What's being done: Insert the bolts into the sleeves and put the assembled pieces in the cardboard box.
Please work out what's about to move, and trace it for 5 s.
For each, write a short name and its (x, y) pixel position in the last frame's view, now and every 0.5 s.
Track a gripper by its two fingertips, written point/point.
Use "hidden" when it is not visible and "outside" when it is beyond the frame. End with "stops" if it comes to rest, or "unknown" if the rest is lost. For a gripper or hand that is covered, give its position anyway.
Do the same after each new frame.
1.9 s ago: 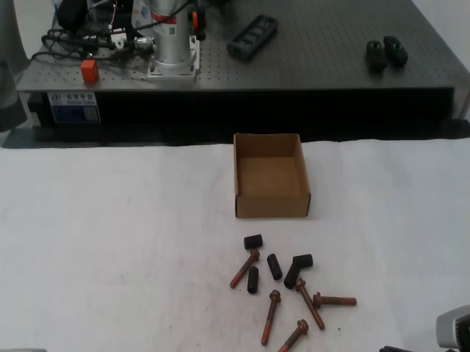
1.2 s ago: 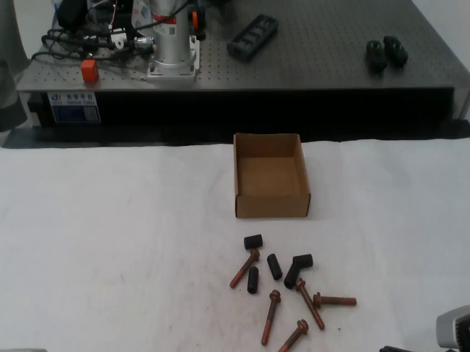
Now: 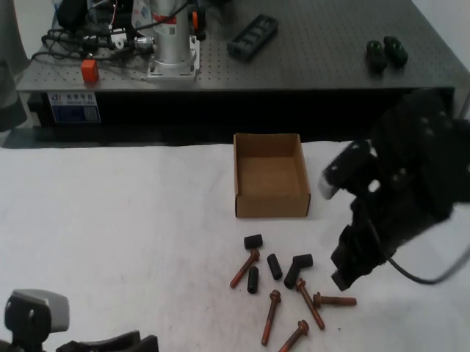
rusty bolt: (335, 301) (335, 301) (335, 303) (348, 265) (400, 263) (405, 265) (404, 265) (404, 265) (404, 265) (404, 265) (403, 262)
rusty bolt: (245, 268) (245, 268) (245, 268) (245, 268) (245, 268) (245, 268) (244, 267) (242, 265) (240, 263) (236, 260) (235, 259)
black sleeve: (253, 280) (253, 280) (253, 280) (253, 280) (253, 280) (253, 280) (249, 278) (246, 276) (243, 274) (238, 271) (237, 270)
left gripper: (137, 337)/(154, 343) outside outside (208, 301)/(228, 309) (239, 264)/(260, 273) (239, 267)/(258, 276) (241, 275)/(261, 285) (244, 283)/(265, 293) (245, 286)/(266, 296) (239, 274)/(259, 283) (233, 276)/(251, 283)
right gripper: (342, 261)/(341, 279) (337, 287)/(337, 304) (328, 297)/(328, 309) (347, 255)/(340, 263) (399, 249)/(391, 257) (402, 252)/(394, 258) (402, 251)/(393, 258) (402, 251)/(393, 258) stops

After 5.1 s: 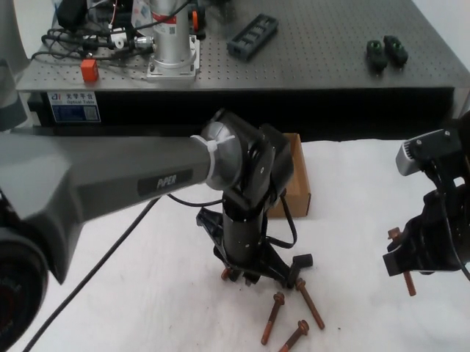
rusty bolt: (402, 261) (404, 265) (404, 266) (360, 213) (301, 171) (271, 157) (259, 154) (247, 151) hidden hidden hidden
black sleeve: (237, 270) (245, 269) (244, 267) (252, 257) (265, 244) (265, 220) (255, 189) (246, 157) hidden hidden hidden
left gripper: (232, 277)/(249, 284) (239, 276)/(255, 285) (238, 273)/(251, 280) (250, 258)/(260, 265) (266, 242)/(273, 253) (266, 217)/(273, 228) (257, 185)/(265, 194) (248, 154)/(257, 160) (258, 154)/(268, 158) (281, 175)/(292, 177) (265, 181)/(278, 184)
right gripper: (400, 247)/(391, 254) (402, 251)/(393, 257) (402, 251)/(393, 258) (359, 199)/(353, 205) (302, 154)/(296, 160) (293, 145)/(287, 150) (315, 153)/(308, 158) (336, 160)/(329, 165) (357, 187)/(348, 193) (376, 227)/(366, 235) (365, 257)/(354, 267)

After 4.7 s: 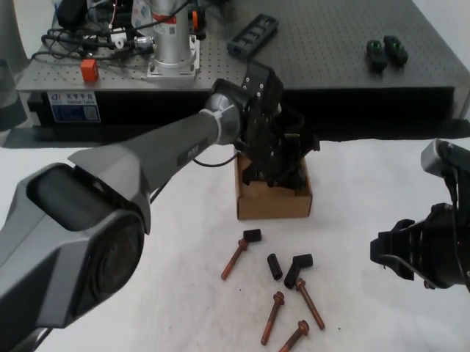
rusty bolt: (310, 304) (310, 304) (310, 304) (357, 308) (415, 313) (401, 259) (369, 200) (336, 176) (310, 155) (296, 138) (282, 122)
black sleeve: (292, 276) hidden hidden hidden (292, 276) hidden hidden hidden (307, 206) (294, 168) (282, 130)
black sleeve: (275, 267) (275, 267) (275, 267) (272, 267) (269, 268) (264, 269) (259, 270) stops
left gripper: (291, 183)/(302, 185) (247, 180)/(263, 183) (204, 177)/(224, 181) (232, 217)/(249, 224) (277, 268)/(291, 277) (283, 258)/(296, 264) (283, 236)/(295, 239) (302, 226)/(311, 234) (308, 206)/(315, 215) (294, 168)/(303, 176) (281, 131)/(290, 136)
right gripper: (384, 243)/(373, 252) (352, 267)/(341, 276) (321, 290)/(309, 300) (359, 295)/(348, 303) (415, 295)/(404, 301) (401, 242)/(392, 247) (369, 183)/(362, 187) (336, 154)/(329, 159) (325, 141)/(317, 146) (347, 151)/(338, 157) (369, 161)/(359, 167)

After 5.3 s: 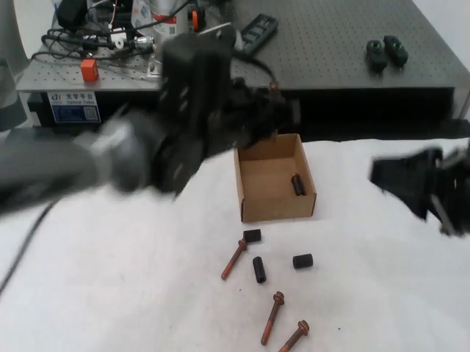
rusty bolt: (274, 112) (287, 155) (286, 182) (284, 182) hidden (284, 182) stops
rusty bolt: (235, 259) (235, 259) (235, 259) (235, 259) (235, 259) (235, 259) (235, 259) (235, 259) (239, 251) (259, 203) (278, 156)
black sleeve: (274, 107) (287, 150) (286, 180) (284, 180) hidden (284, 180) stops
short black sleeve: (303, 261) (303, 261) (303, 261) (303, 261) hidden hidden hidden hidden (367, 270) (323, 248) (280, 222)
left gripper: (273, 109)/(283, 113) (282, 154)/(293, 154) (259, 159)/(279, 159) (182, 138)/(202, 142) (146, 177)/(168, 184) (187, 215)/(205, 221) (225, 236)/(241, 244) (230, 253)/(242, 262) (235, 246)/(245, 253) (257, 193)/(266, 199) (279, 141)/(286, 147)
right gripper: (382, 167)/(372, 173) (401, 238)/(389, 247) (376, 256)/(364, 265) (319, 237)/(315, 251) (304, 255)/(303, 268) (317, 246)/(314, 258) (365, 262)/(358, 272) (378, 272)/(370, 280) (372, 269)/(363, 277) (324, 248)/(316, 256) (277, 224)/(270, 230)

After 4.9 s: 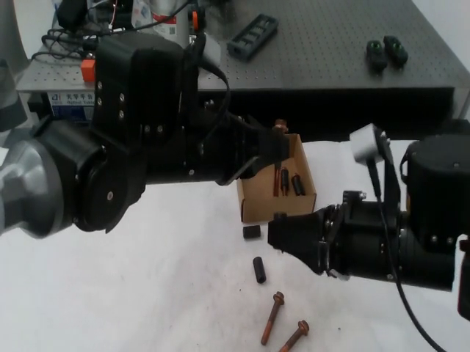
rusty bolt: (278, 157) (278, 153) (282, 158) (294, 166) (305, 135) (277, 174) (271, 182) hidden hidden (271, 182) hidden
rusty bolt: (272, 318) (272, 318) (272, 318) (272, 318) (272, 318) (272, 318) (272, 318) (272, 318) (270, 315) (219, 302) (155, 289)
short black sleeve: (280, 226) (279, 207) (279, 193) (294, 163) (306, 129) (277, 171) (271, 179) hidden hidden (271, 179) hidden
left gripper: (279, 142)/(286, 148) (278, 136)/(286, 142) (283, 142)/(290, 148) (279, 144)/(295, 151) (265, 163)/(280, 172) (247, 190)/(265, 206) (237, 192)/(254, 209) (262, 284)/(281, 297) (266, 310)/(279, 318) (216, 295)/(225, 301) (151, 277)/(161, 284)
right gripper: (277, 228)/(270, 235) (277, 206)/(270, 212) (275, 194)/(269, 199) (290, 161)/(283, 167) (307, 125)/(298, 130) (281, 157)/(271, 160) (296, 172)/(284, 179) (383, 219)/(369, 224) (408, 231)/(393, 237) (364, 236)/(348, 243) (286, 249)/(269, 255)

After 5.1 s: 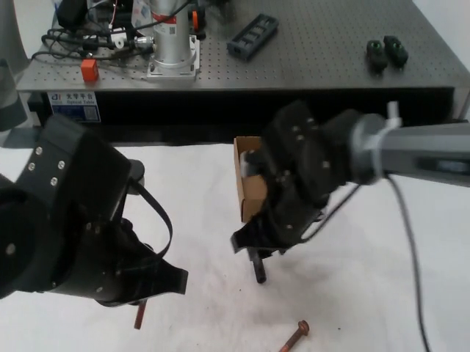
rusty bolt: (145, 288) (144, 287) (209, 227) (255, 176) (273, 155) (272, 152) (272, 150) (299, 98) (326, 46) hidden hidden
black sleeve: (259, 270) (261, 269) (300, 209) (273, 245) (261, 222) (269, 234) (273, 220) (299, 160) (324, 100) hidden hidden
left gripper: (141, 275)/(151, 282) (140, 274)/(150, 281) (211, 210)/(218, 215) (258, 155)/(264, 161) (276, 132)/(281, 139) (275, 128)/(281, 136) (275, 126)/(280, 133) (272, 136)/(282, 145) (270, 146)/(284, 157) (268, 186)/(285, 196) (266, 245)/(285, 253)
right gripper: (270, 252)/(253, 257) (268, 274)/(258, 277) (300, 202)/(291, 207) (272, 238)/(265, 243) (260, 214)/(254, 221) (269, 226)/(262, 232) (272, 214)/(266, 220) (297, 152)/(290, 158) (322, 91)/(314, 97) (320, 89)/(312, 94) (301, 127)/(291, 131)

